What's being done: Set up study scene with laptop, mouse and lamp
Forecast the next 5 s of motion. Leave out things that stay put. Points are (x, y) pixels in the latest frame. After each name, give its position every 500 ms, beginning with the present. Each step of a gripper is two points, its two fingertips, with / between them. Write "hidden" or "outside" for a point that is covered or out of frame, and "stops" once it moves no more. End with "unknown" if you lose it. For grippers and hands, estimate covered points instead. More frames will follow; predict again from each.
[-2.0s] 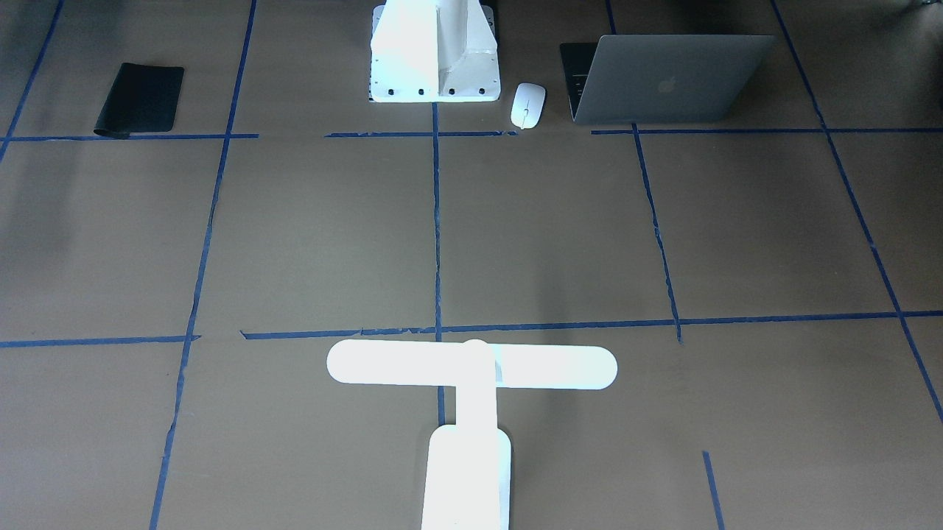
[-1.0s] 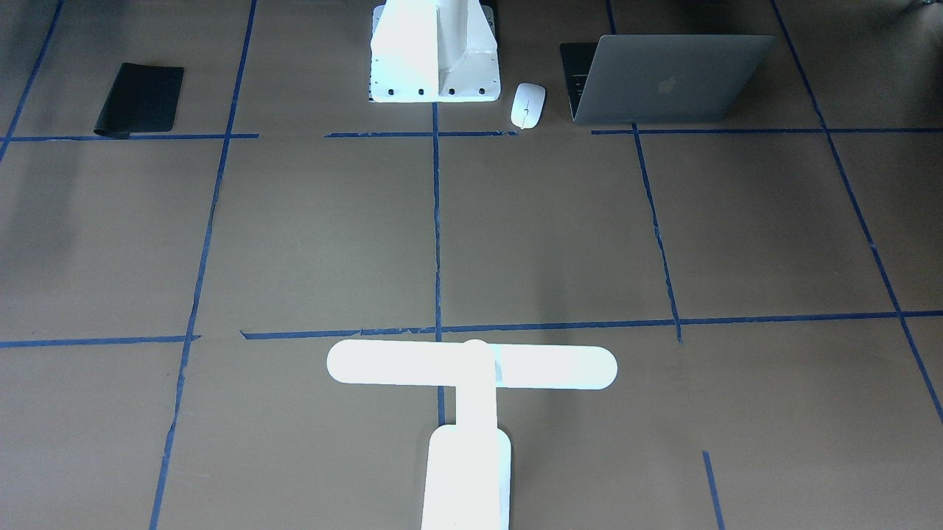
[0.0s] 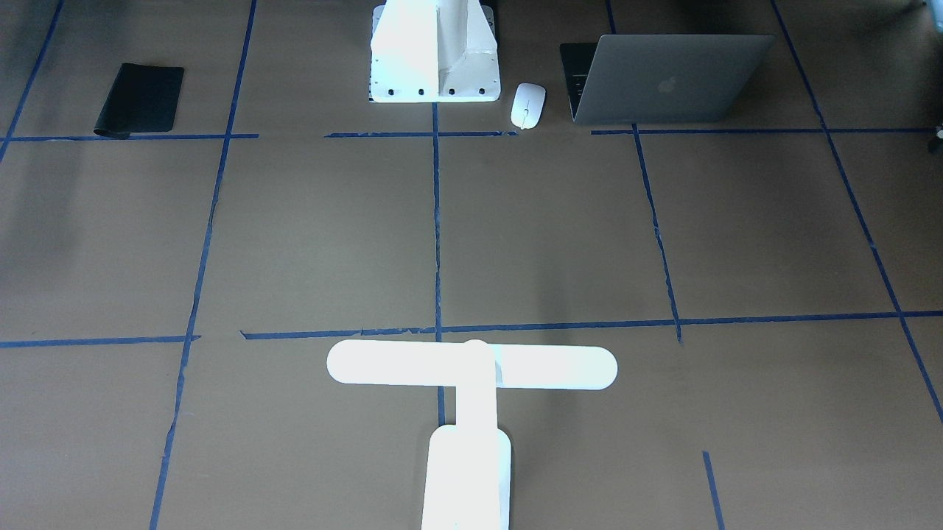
gray laptop: (662, 79) (662, 79) (662, 79) (662, 79) (662, 79) (662, 79) (665, 82) (673, 90) (682, 97) (648, 146) (615, 194)
robot's left gripper: outside/(932, 151) (878, 175)/(826, 139) (753, 116)/(719, 71) (724, 75)/(704, 30) (706, 63)/(693, 19) (684, 68)/(672, 25) (670, 67)/(665, 50) (669, 64)/(669, 61) (696, 80)/(695, 77) (687, 107)/(686, 105) (633, 153)/(632, 150)

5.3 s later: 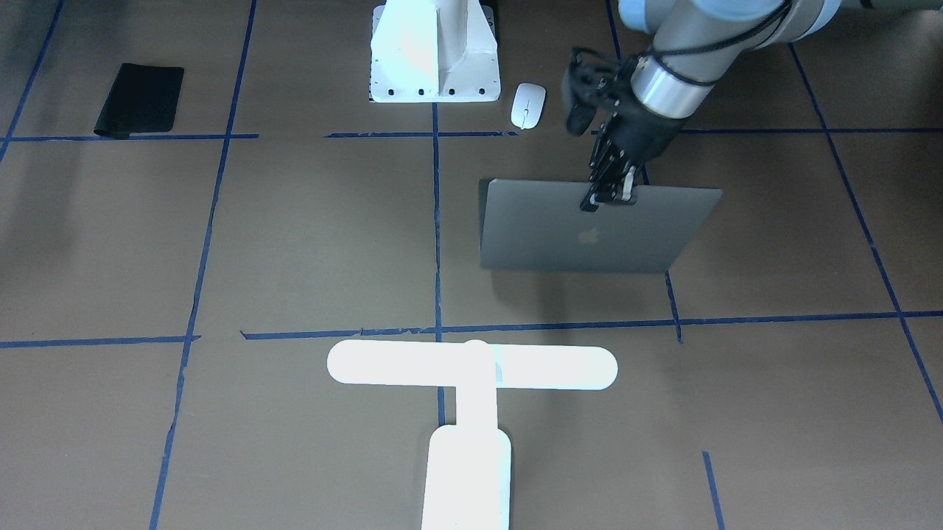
gray laptop: (592, 227) (554, 277) (516, 327) stops
robot's left gripper: (587, 209)/(586, 206) (542, 275)/(542, 272) (509, 331)/(508, 327) (514, 341)/(510, 322) (557, 311)/(543, 266) (636, 233)/(610, 187) (722, 194)/(675, 159) (776, 171)/(719, 157) (802, 173)/(746, 162) (820, 187)/(766, 175) (822, 187)/(768, 176)
robot's right gripper: outside outside outside outside outside outside outside outside (67, 149)/(16, 155) (114, 126)/(69, 131) (126, 123)/(83, 126)

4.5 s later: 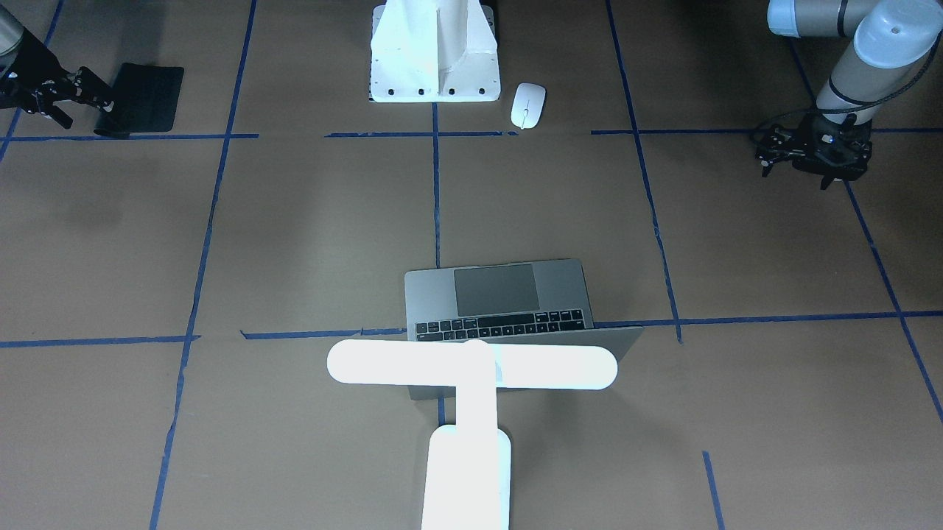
black mouse pad: (140, 99) (140, 99) (141, 99) (154, 114) (172, 136) (190, 159) (235, 216) (280, 274) (324, 331) stops
robot's right gripper: (114, 126)/(69, 131) (126, 123)/(83, 126) (120, 124)/(92, 126) (109, 125)/(108, 125) (122, 137)/(121, 137) (151, 177)/(151, 177) (222, 240)/(221, 240) (277, 326)/(277, 326) (286, 364)/(285, 364) (299, 369)/(295, 369) (314, 372)/(280, 366)

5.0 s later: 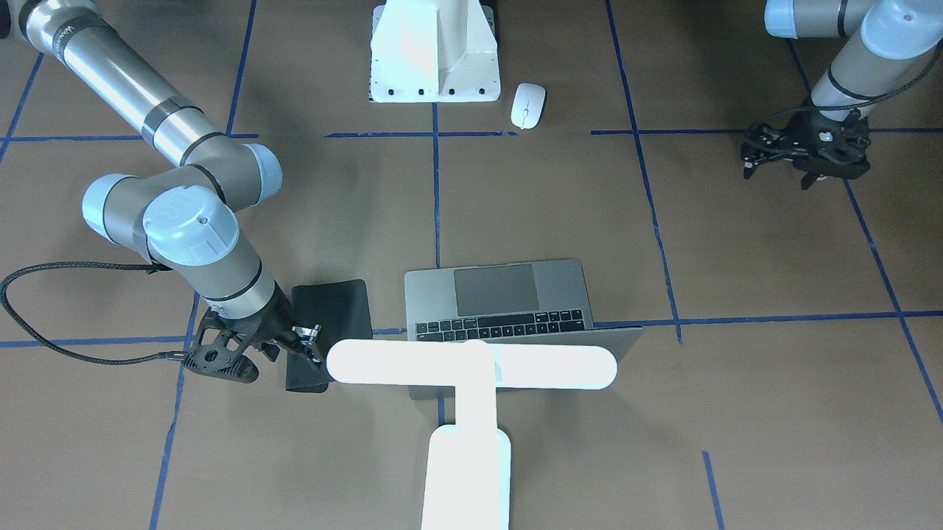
white computer mouse: (528, 105) (528, 105) (528, 105) (528, 105) (528, 105) (528, 105) (529, 107) (519, 116) (505, 129) (491, 141) (447, 180)
robot's left gripper: (802, 186)/(749, 176) (727, 186)/(677, 175) (641, 158)/(594, 146) (589, 124)/(546, 110) (563, 103)/(521, 89) (547, 108)/(507, 95) (540, 113)/(511, 105) (539, 116)/(512, 108) (538, 122)/(510, 114) (513, 139)/(481, 132) (469, 181)/(434, 176)
robot's right gripper: (314, 372)/(280, 366) (270, 362)/(211, 358) (121, 320)/(49, 327) outside outside outside outside outside outside outside outside

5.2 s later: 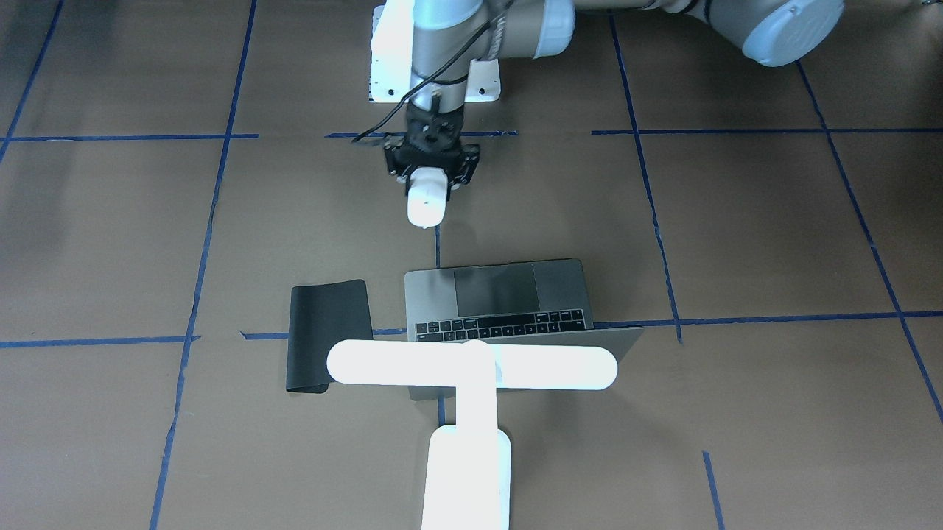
white computer mouse: (427, 197) (372, 255) (332, 295) (322, 300) (311, 306) stops
robot's left gripper: (445, 201)/(410, 196) (383, 264)/(346, 262) (346, 297)/(310, 298) (329, 302)/(292, 303) (328, 300)/(279, 300) (317, 291)/(259, 287) (334, 272)/(275, 269) (424, 223)/(366, 215) (561, 175)/(505, 159) (734, 174)/(675, 150) (892, 157)/(829, 137)

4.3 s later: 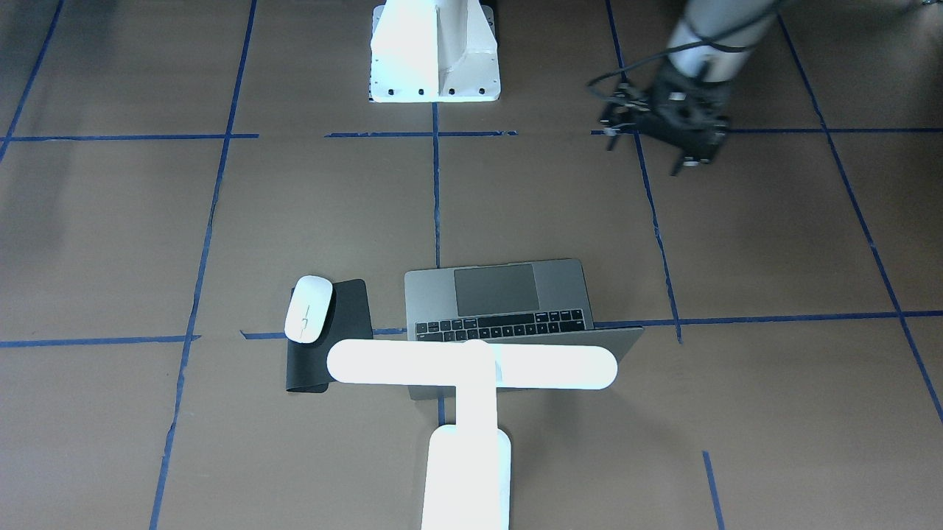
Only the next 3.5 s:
robot's left gripper: (670, 173)/(613, 150) (848, 165)/(786, 144) outside/(898, 123) outside outside outside outside outside

